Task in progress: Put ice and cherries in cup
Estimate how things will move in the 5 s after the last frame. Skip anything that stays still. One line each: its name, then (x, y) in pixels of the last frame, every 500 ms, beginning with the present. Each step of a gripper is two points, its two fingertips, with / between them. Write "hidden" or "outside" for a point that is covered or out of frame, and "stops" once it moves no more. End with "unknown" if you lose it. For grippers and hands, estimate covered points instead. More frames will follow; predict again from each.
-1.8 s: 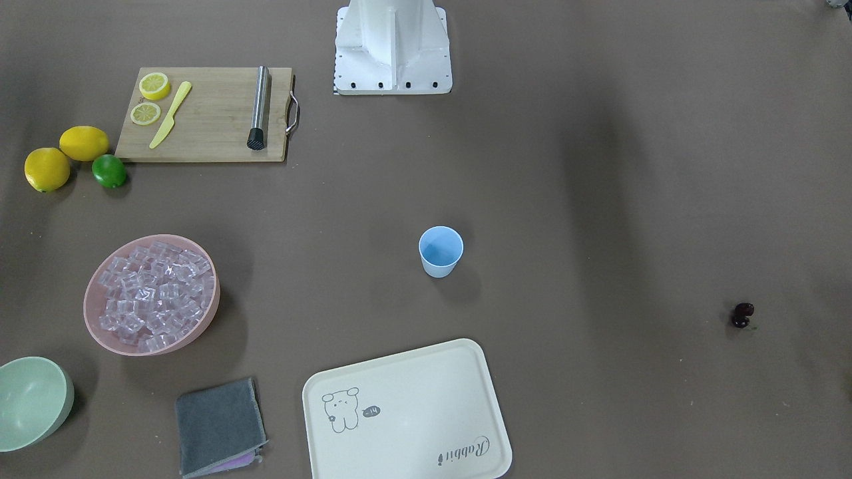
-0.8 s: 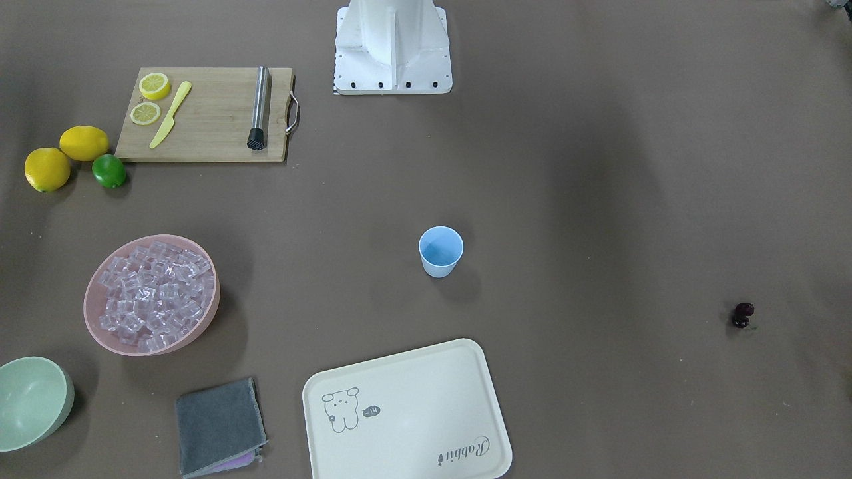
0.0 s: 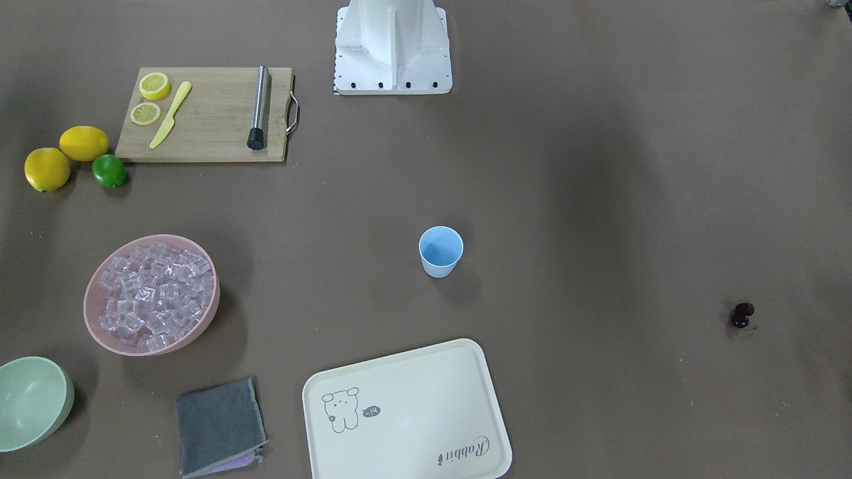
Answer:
clear ice cube: (130, 285) (130, 285) (130, 285) (130, 285) (130, 285) (130, 285) (130, 285) (130, 285) (129, 287) (139, 285) (156, 280)
robot's right gripper: outside outside (113, 266)/(53, 288) (156, 280)/(102, 301) (164, 283)/(111, 304) (166, 282)/(119, 301) (158, 282)/(114, 301) (152, 284)/(109, 303) (144, 287)/(111, 302) (139, 288)/(121, 296) (143, 284)/(125, 292)

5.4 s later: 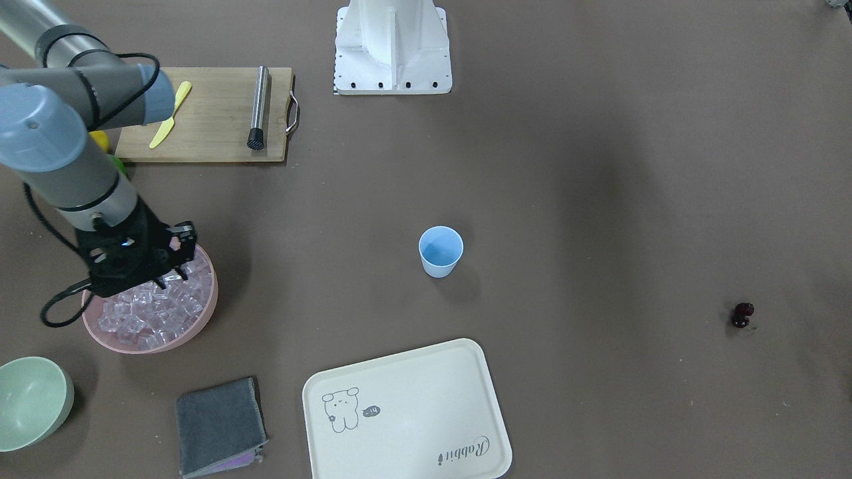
clear ice cube: (170, 277) (337, 245) (394, 241) (437, 241) (439, 250) (438, 261) stops
robot's right gripper: (210, 273)/(192, 280) (353, 245)/(336, 249) (427, 249)/(411, 252) (448, 246)/(433, 250) (455, 252)/(431, 258) (421, 258)/(365, 274) (245, 260)/(187, 280) (199, 272)/(144, 284) (190, 284)/(136, 297) (184, 285)/(130, 300) (182, 286)/(128, 302)

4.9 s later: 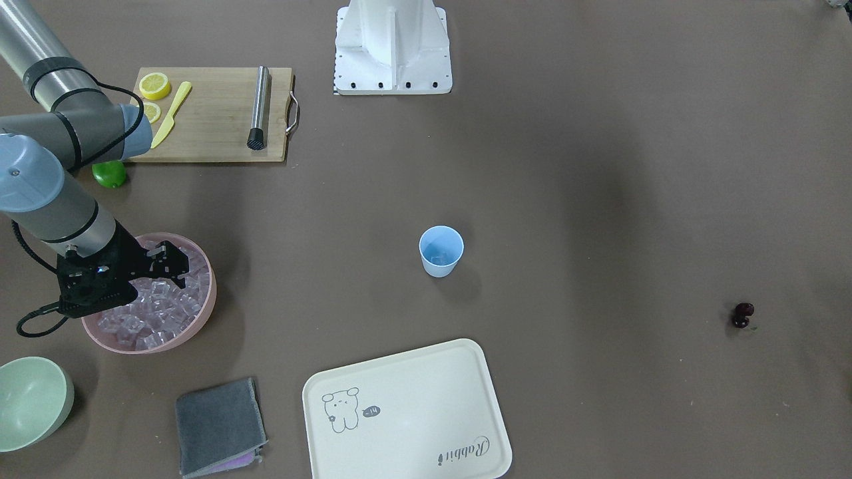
clear ice cube: (161, 289) (159, 290) (157, 291) (155, 290) (155, 287) (234, 272) (331, 256) (425, 239) (433, 237) (442, 235) (446, 242)
robot's right gripper: (183, 285)/(129, 301) (179, 289)/(133, 302) (177, 291)/(142, 301) (174, 291)/(147, 299) (176, 287)/(149, 296) (194, 279)/(165, 288) (324, 255)/(295, 261) (440, 241)/(411, 245) (457, 238)/(430, 242) stops

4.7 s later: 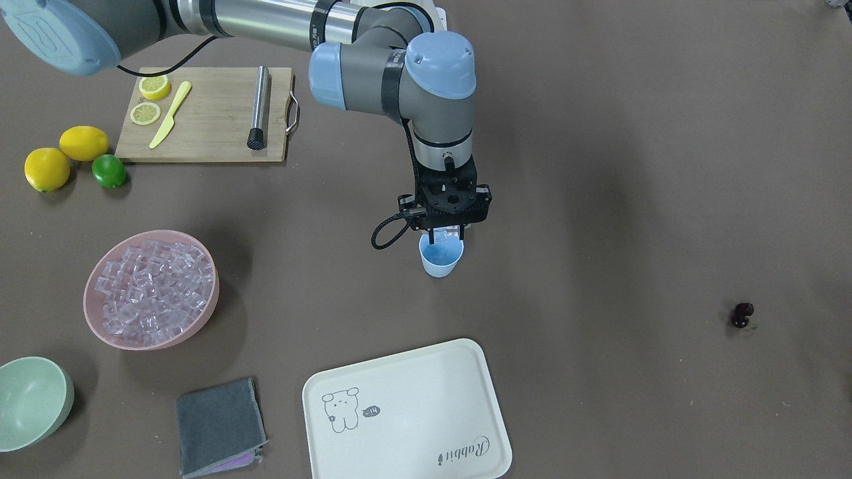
clear ice cube: (446, 234) (446, 249) stops
dark red cherries: (741, 315) (741, 315) (741, 315) (741, 315) (741, 315) (741, 315) (741, 315) (741, 316) (730, 315) (706, 312) (579, 278)
robot's left gripper: outside outside outside (846, 309)/(790, 295) (796, 320)/(743, 306) (771, 320)/(720, 309) (768, 319)/(720, 310) (762, 318)/(733, 312) (759, 322)/(747, 320) (731, 314)/(719, 312) (574, 272)/(563, 270)
robot's right gripper: (460, 239)/(434, 242) (460, 245)/(431, 249) (449, 244)/(395, 252) (280, 227)/(220, 242) (91, 209)/(27, 234) outside outside outside outside outside outside

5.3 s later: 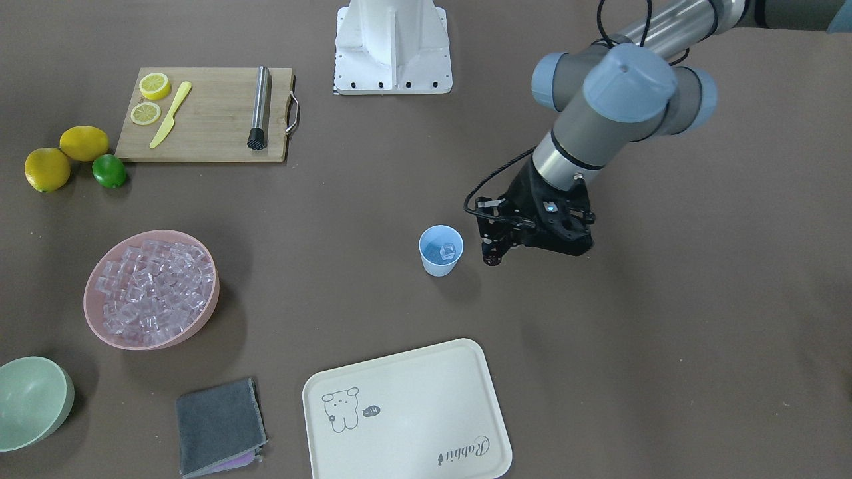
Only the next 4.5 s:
dark red cherries: (493, 254) (476, 249) (460, 245) (452, 241) (447, 240) (442, 240) (438, 243) (435, 247) stops
robot's left gripper: (501, 254)/(491, 252) (469, 245)/(459, 243) (462, 242)/(452, 240) (458, 241)/(448, 238) (453, 240)/(443, 237) (450, 237)/(440, 235) (480, 243)/(437, 234) (677, 295)/(622, 288) outside/(837, 283) outside

